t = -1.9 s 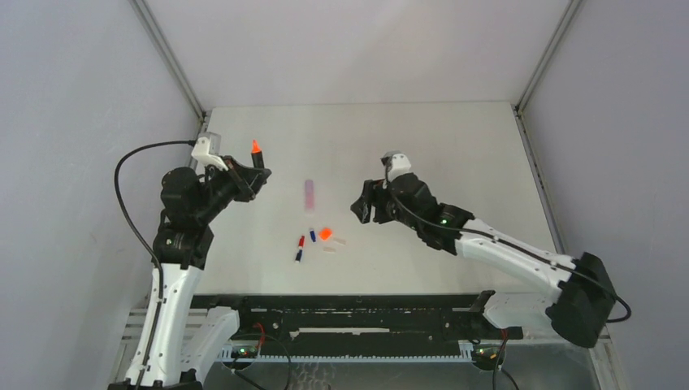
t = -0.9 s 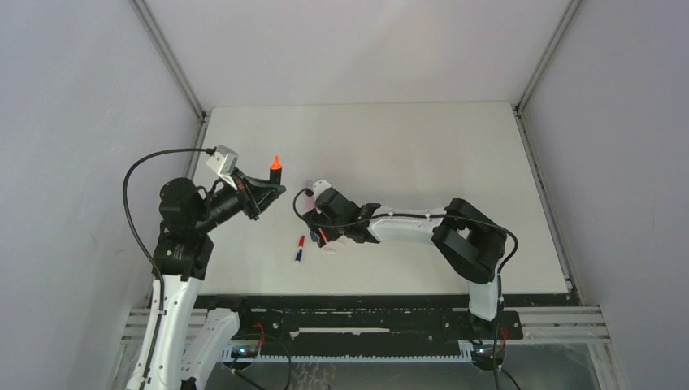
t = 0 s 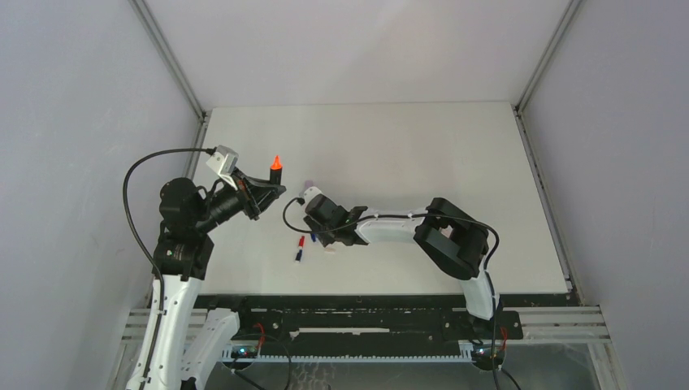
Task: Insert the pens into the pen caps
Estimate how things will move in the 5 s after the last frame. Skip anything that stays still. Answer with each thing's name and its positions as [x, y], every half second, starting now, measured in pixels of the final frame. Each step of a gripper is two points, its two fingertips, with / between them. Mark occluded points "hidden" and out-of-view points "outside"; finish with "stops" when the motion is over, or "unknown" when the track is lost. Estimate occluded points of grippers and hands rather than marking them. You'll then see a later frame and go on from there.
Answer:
black highlighter with orange tip: [276, 173] [276, 173] [278, 173] [278, 174] [278, 175] [278, 175] [278, 175] [280, 176] [303, 190] [341, 215] [350, 218]
orange highlighter cap: hidden hidden hidden hidden hidden hidden hidden [375, 235] [376, 231] [367, 202] [355, 197]
robot's left gripper: [283, 186]/[284, 186] [284, 186]/[284, 186] [285, 186]/[285, 187] [285, 187]/[286, 187] [286, 187]/[286, 188] [286, 187]/[286, 188] [286, 187]/[286, 188] [286, 187]/[286, 188] [311, 207]/[312, 208] [349, 230]/[349, 230] [355, 232]/[356, 232]
robot's right gripper: [321, 235]/[328, 229] [337, 219]/[344, 214] [374, 233]/[381, 229] [370, 237]/[387, 230] [370, 240]/[385, 238] [370, 240]/[385, 238] [364, 231]/[380, 229] [371, 229]/[379, 227] [374, 223]/[381, 222] [365, 191]/[372, 191] [354, 188]/[361, 188]

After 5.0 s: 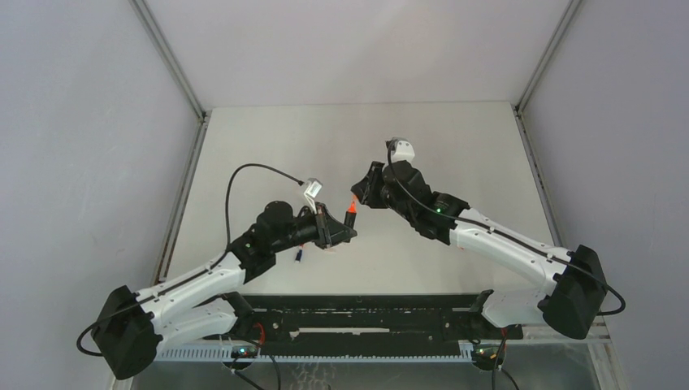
black highlighter with orange tip: [350, 218] [349, 218] [349, 218] [348, 217] [348, 216] [348, 216] [346, 216] [342, 215] [342, 225] [342, 234] [340, 239]
orange highlighter cap: [355, 197] [353, 200] [351, 202] [350, 202] [349, 201] [349, 200] [346, 201] [345, 200] [346, 211] [347, 222] [346, 229]
robot's left gripper: [355, 232]/[355, 232] [356, 232]/[356, 232] [355, 229]/[355, 229] [354, 228]/[354, 228] [354, 228]/[354, 228] [354, 226]/[354, 226] [352, 226]/[352, 227] [348, 227]/[348, 227] [347, 246]/[347, 247] stops
robot's right gripper: [355, 187]/[362, 188] [349, 190]/[356, 190] [347, 192]/[354, 192] [347, 192]/[353, 192] [346, 193]/[353, 193] [346, 194]/[352, 193] [345, 195]/[352, 194] [357, 198]/[376, 184] [355, 223]/[357, 198] [344, 227]/[344, 214] [341, 219]/[341, 217]

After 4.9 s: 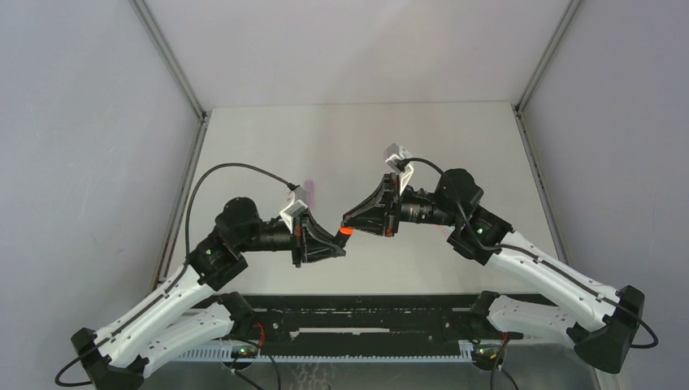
black highlighter with orange tip: [341, 239] [336, 241] [331, 243] [326, 243] [321, 241] [318, 239] [315, 238] [313, 236] [310, 233] stops
orange highlighter cap: [347, 228] [341, 230] [335, 231] [330, 231] [325, 229] [322, 227] [319, 225] [317, 223] [314, 220] stops
robot's left gripper: [345, 249]/[345, 249] [339, 249]/[339, 250] [333, 252]/[334, 253] [329, 253]/[329, 254] [327, 250]/[327, 251] [324, 249]/[324, 250] [321, 247]/[321, 247] [319, 246]/[319, 246] [315, 240]/[315, 240] stops
robot's right gripper: [342, 220]/[342, 218] [336, 222]/[336, 220] [329, 225]/[329, 223] [323, 228]/[323, 226] [319, 226]/[319, 224] [315, 226]/[316, 224] [312, 224]/[312, 223] [309, 224]/[310, 222] [306, 220]/[307, 218] stops

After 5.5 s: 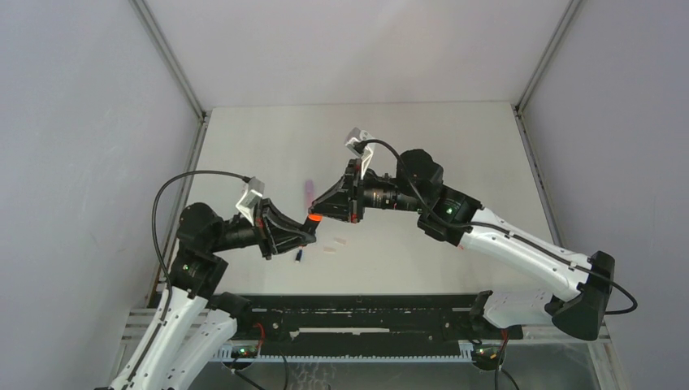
black highlighter with orange tip: [310, 226] [313, 217] [318, 221] [320, 224] [319, 224] [318, 225] [317, 226] [315, 222] [309, 208] [304, 196] hidden
orange highlighter cap: [315, 214] [321, 202] [325, 208] [326, 211] [324, 210] [323, 211] [321, 211] [319, 206] [312, 192] [307, 180] hidden
robot's left gripper: [315, 233]/[315, 233] [319, 222]/[319, 223] [324, 231]/[324, 232] [325, 235]/[325, 235] [323, 232]/[323, 233] [324, 231]/[324, 232] [325, 233]/[325, 233] [323, 235]/[322, 236] [310, 214]/[310, 215] [309, 198]/[310, 198] [285, 209]/[286, 209]
robot's right gripper: [310, 210]/[311, 208] [328, 221]/[337, 197] [324, 219]/[331, 196] [322, 215]/[324, 206] [321, 211]/[321, 208] [317, 213]/[317, 211] [315, 218]/[315, 216] [315, 220]/[315, 218] [346, 246]/[353, 230] [360, 237]/[371, 220] [367, 235]/[382, 223]

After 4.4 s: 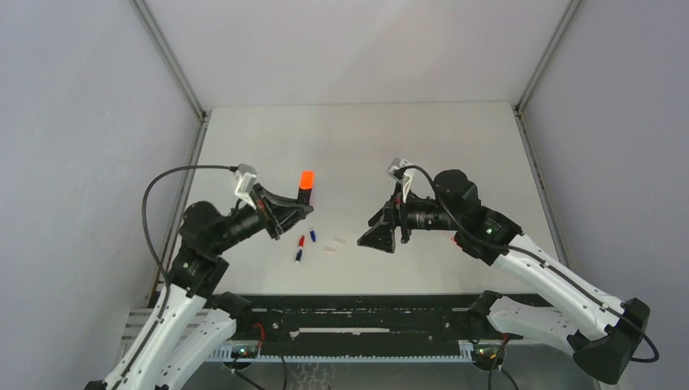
black highlighter with orange tip: [304, 196] hidden hidden hidden [296, 210] stops
orange highlighter cap: [307, 180] hidden hidden hidden hidden [289, 196] stops
robot's left gripper: [311, 204]/[312, 204] [287, 205]/[288, 205] [289, 211]/[290, 210] [293, 207]/[300, 206] [283, 196]/[302, 190] [242, 172]/[271, 166] [229, 180]/[262, 175] [225, 181]/[258, 176] stops
robot's right gripper: [359, 238]/[368, 221] [366, 234]/[381, 222] [365, 234]/[381, 223] [367, 232]/[384, 223] [378, 229]/[395, 222] [411, 224]/[426, 224] [438, 224]/[450, 226] stops

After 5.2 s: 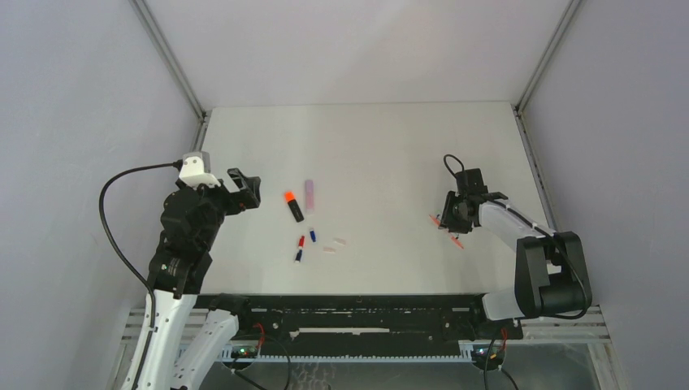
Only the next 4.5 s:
thin orange pen: [447, 232] [445, 233] [446, 232] [446, 232] [446, 232] [444, 233] [440, 236] [426, 234] [395, 224] [359, 210]
robot's left gripper: [224, 183]/[257, 178] [224, 183]/[257, 177] [223, 183]/[256, 177] [224, 184]/[257, 179] [224, 184]/[257, 179] [224, 184]/[256, 179] [224, 184]/[256, 179] [225, 184]/[258, 179] [238, 189]/[266, 185] [317, 207]/[337, 211]
robot's right gripper: [442, 226]/[450, 228] [437, 228]/[445, 230] [430, 219]/[441, 221] [437, 222]/[448, 223] [438, 225]/[447, 226] [437, 226]/[446, 227] [433, 231]/[440, 231] [432, 230]/[435, 230] [409, 226]/[410, 226] [355, 199]/[356, 198]

